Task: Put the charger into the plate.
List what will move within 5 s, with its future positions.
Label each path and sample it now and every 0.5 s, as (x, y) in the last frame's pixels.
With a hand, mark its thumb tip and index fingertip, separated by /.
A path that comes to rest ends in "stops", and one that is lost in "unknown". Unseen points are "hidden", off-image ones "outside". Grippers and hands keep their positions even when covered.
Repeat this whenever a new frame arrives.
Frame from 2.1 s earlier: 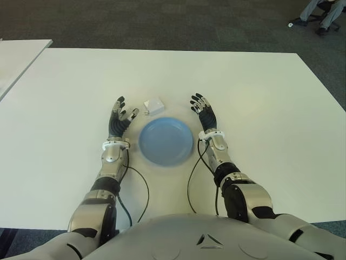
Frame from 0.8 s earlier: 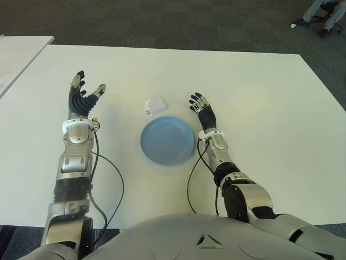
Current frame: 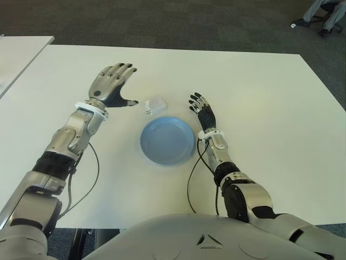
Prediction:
left robot hand: (137, 102)/(136, 69) (138, 119)/(150, 93) (145, 118)/(159, 98) (146, 117)/(161, 98) (148, 116)/(162, 97) (148, 116)/(161, 97) (146, 117)/(158, 97) (145, 118)/(154, 98) (143, 119)/(153, 99) (142, 121)/(153, 100) (140, 122)/(153, 101)

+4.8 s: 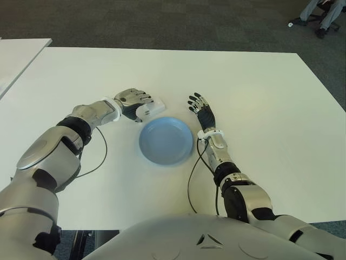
white charger: (155, 107) (154, 109) (154, 111) (141, 117) (133, 123) (131, 129) (129, 134) (124, 135) (116, 133) stops
left robot hand: (141, 121)/(153, 100) (139, 123)/(152, 102) (134, 124)/(152, 106) (120, 132)/(140, 111) (111, 140)/(131, 117) (111, 147)/(130, 122) (110, 153)/(127, 127) (106, 156)/(121, 128) (100, 154)/(113, 126) (104, 151)/(115, 123) (118, 141)/(123, 112)

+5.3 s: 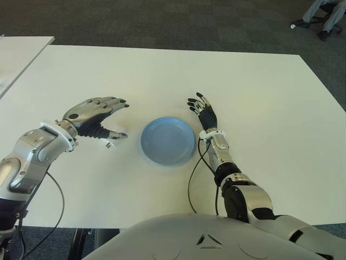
left robot hand: (126, 136)/(129, 106) (128, 131)/(123, 105) (130, 127)/(116, 104) (131, 122)/(110, 103) (134, 129)/(114, 113) (137, 134)/(117, 119) (135, 137)/(115, 121) (132, 139)/(113, 122) (131, 141)/(112, 123) (130, 138)/(110, 120) (129, 135)/(109, 116)

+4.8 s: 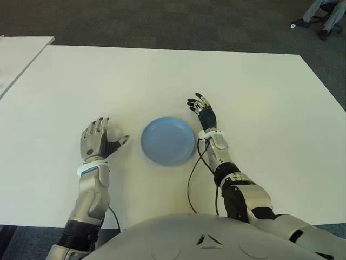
left robot hand: (129, 136)/(108, 118) (130, 132)/(109, 112) (126, 129)/(105, 109) (126, 132)/(105, 114) (125, 135)/(104, 118) (124, 138)/(103, 123) (124, 138)/(103, 123) (124, 138)/(103, 124) (124, 138)/(102, 125) (123, 138)/(100, 126) (123, 138)/(100, 127)

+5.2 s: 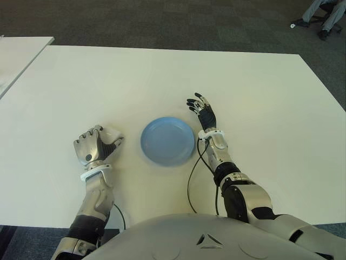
white charger: (109, 136) (110, 137) (111, 132) (116, 116) (126, 102) (145, 102) (162, 114) (174, 126) (175, 131) (172, 133) (169, 136)
left robot hand: (123, 138)/(101, 128) (124, 138)/(102, 129) (126, 133)/(104, 123) (132, 118)/(108, 105) (143, 107)/(119, 91) (161, 108)/(139, 89) (176, 122)/(157, 101) (186, 135)/(170, 113) (187, 141)/(173, 117) (183, 143)/(172, 114) (182, 143)/(171, 111)

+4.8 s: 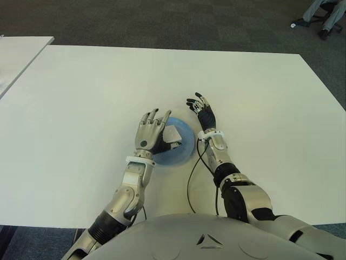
white charger: (170, 135) (168, 138) (167, 142) stops
left robot hand: (181, 144)/(170, 111) (184, 143)/(171, 112) (188, 142)/(172, 113) (184, 134)/(171, 98) (176, 124)/(165, 84) (157, 107)/(141, 72) (143, 101)/(125, 73) (142, 114)/(126, 93) (140, 120)/(126, 103) (138, 118)/(125, 104) (136, 117)/(123, 102)

